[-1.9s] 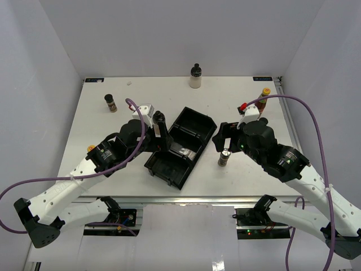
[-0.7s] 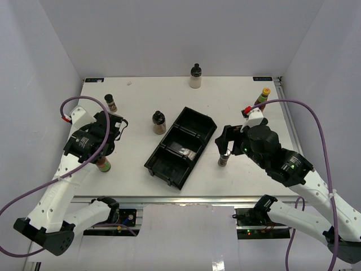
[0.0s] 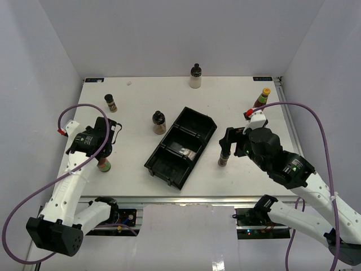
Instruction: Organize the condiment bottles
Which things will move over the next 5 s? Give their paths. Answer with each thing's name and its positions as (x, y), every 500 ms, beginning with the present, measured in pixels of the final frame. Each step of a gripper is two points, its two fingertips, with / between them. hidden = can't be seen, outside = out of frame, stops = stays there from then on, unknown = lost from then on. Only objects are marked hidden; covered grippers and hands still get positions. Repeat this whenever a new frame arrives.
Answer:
red sauce bottle with yellow cap: (99, 159) (99, 159) (100, 157) (111, 124) (142, 102) (180, 109) (193, 112) (189, 114) stops
robot's left gripper: (85, 161)/(96, 146) (88, 158)/(98, 146) (90, 154)/(96, 148) (94, 122)/(102, 117) (129, 89)/(137, 87) (181, 96)/(188, 98) (190, 101)/(196, 104) (187, 107)/(194, 110) (185, 102)/(198, 108) (182, 89)/(199, 96) (157, 119)/(175, 124)
robot's right gripper: (220, 141)/(240, 137) (221, 141)/(241, 138) (220, 142)/(240, 138) (220, 142)/(239, 138) (218, 142)/(237, 138) (228, 138)/(248, 134) (233, 135)/(254, 131) (235, 134)/(256, 131) (235, 135)/(255, 132) (224, 119)/(246, 116) (256, 94)/(277, 100)

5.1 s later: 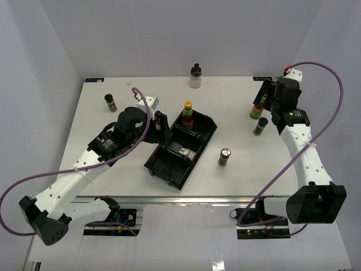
red sauce bottle with yellow cap: (260, 104) (260, 104) (260, 104) (261, 104) (257, 106) (244, 106) (230, 102) (213, 109) (203, 114) (201, 117) (200, 120)
robot's left gripper: (155, 128)/(172, 132) (145, 139)/(163, 143) (144, 140)/(161, 143) (143, 140)/(161, 143) stops
robot's right gripper: (259, 97)/(279, 103) (259, 97)/(277, 103) (259, 94)/(274, 97) (263, 89)/(271, 90) (260, 91)/(267, 92) (242, 93)/(249, 92) (230, 84)/(238, 82) (210, 92)/(217, 89) (199, 100)/(206, 97) (197, 104)/(204, 101) (195, 109)/(201, 106)

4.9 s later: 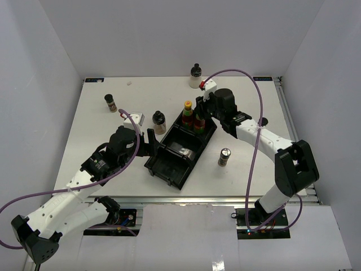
wide brown shaker with black lid: (159, 123) (159, 123) (159, 123) (159, 123) (159, 123) (158, 123) (155, 120) (174, 123) (175, 136) (175, 139) (175, 139)
robot's left gripper: (141, 140)/(158, 142) (141, 140)/(158, 142) (142, 130)/(161, 131) (144, 120)/(161, 119) (150, 118)/(166, 118) (151, 119)/(164, 120) (148, 111)/(162, 112) (165, 121)/(178, 125) (168, 130)/(181, 134) stops
robot's right gripper: (195, 109)/(201, 105) (194, 108)/(202, 104) (195, 104)/(209, 97) (213, 104)/(232, 96) (218, 112)/(237, 104) (220, 112)/(239, 104) (220, 113)/(239, 105) (219, 114)/(238, 106) (220, 114)/(239, 107) stops

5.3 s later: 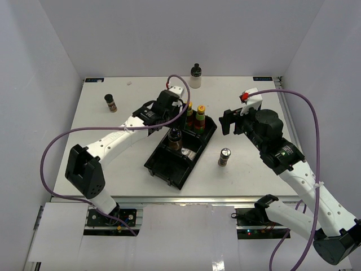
small spice jar with black cap: (111, 103) (111, 103) (111, 103) (111, 103) (111, 103) (115, 105) (148, 115) (159, 142) (160, 155) stops
robot's left gripper: (167, 119)/(183, 123) (108, 93)/(123, 88) (102, 107)/(116, 101) (101, 99)/(114, 94) (104, 101)/(115, 98) (107, 101)/(115, 99) (140, 108)/(150, 108) (151, 140)/(161, 141) (153, 148)/(162, 149) (157, 149)/(166, 150) (158, 151)/(167, 152)
robot's right gripper: (220, 117)/(240, 111) (220, 118)/(239, 111) (218, 120)/(237, 112) (217, 120)/(236, 112) (218, 120)/(237, 112) (218, 120)/(237, 112) (214, 122)/(233, 114) (215, 126)/(233, 119) (216, 126)/(234, 119) stops

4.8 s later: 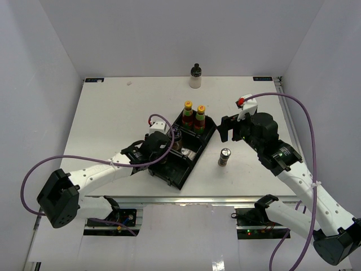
small spice jar with shiny cap: (224, 158) (224, 158) (224, 158) (224, 158) (224, 158) (224, 158) (216, 157) (196, 158) (181, 159) (170, 159) (167, 161)
robot's left gripper: (157, 150)/(166, 151) (154, 152)/(170, 154) (163, 142)/(181, 144) (138, 138)/(155, 135) (133, 152)/(149, 148) (136, 152)/(151, 148) (135, 148)/(151, 144) (136, 141)/(152, 138) (132, 136)/(149, 132) (127, 132)/(145, 128) (126, 132)/(144, 128)
robot's right gripper: (218, 126)/(237, 120) (218, 127)/(237, 121) (216, 146)/(233, 140) (217, 157)/(232, 152) (218, 156)/(233, 152) (220, 154)/(229, 152) (218, 149)/(226, 146) (198, 153)/(206, 148) (179, 158)/(186, 152) (168, 159)/(175, 153) (163, 161)/(170, 154)

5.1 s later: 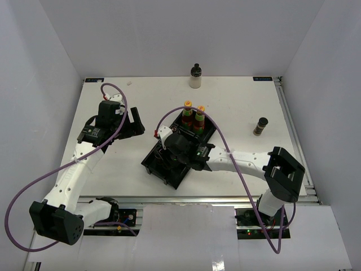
small spice jar with black cap: (260, 126) (260, 126) (260, 126) (260, 126) (260, 126) (260, 126) (260, 126) (255, 126) (220, 129) (189, 157) (180, 165)
robot's left gripper: (126, 132)/(144, 128) (126, 132)/(144, 128) (126, 133)/(143, 129) (132, 142)/(148, 139) (134, 142)/(150, 140) (135, 145)/(151, 143) stops
robot's right gripper: (163, 161)/(170, 155) (162, 162)/(170, 154) (162, 160)/(173, 150) (200, 123)/(218, 118) (254, 110)/(273, 114) (258, 120)/(275, 124) (257, 121)/(272, 125) (258, 123)/(267, 125) (218, 127)/(227, 124) (185, 158)/(192, 151) (174, 165)/(181, 158)

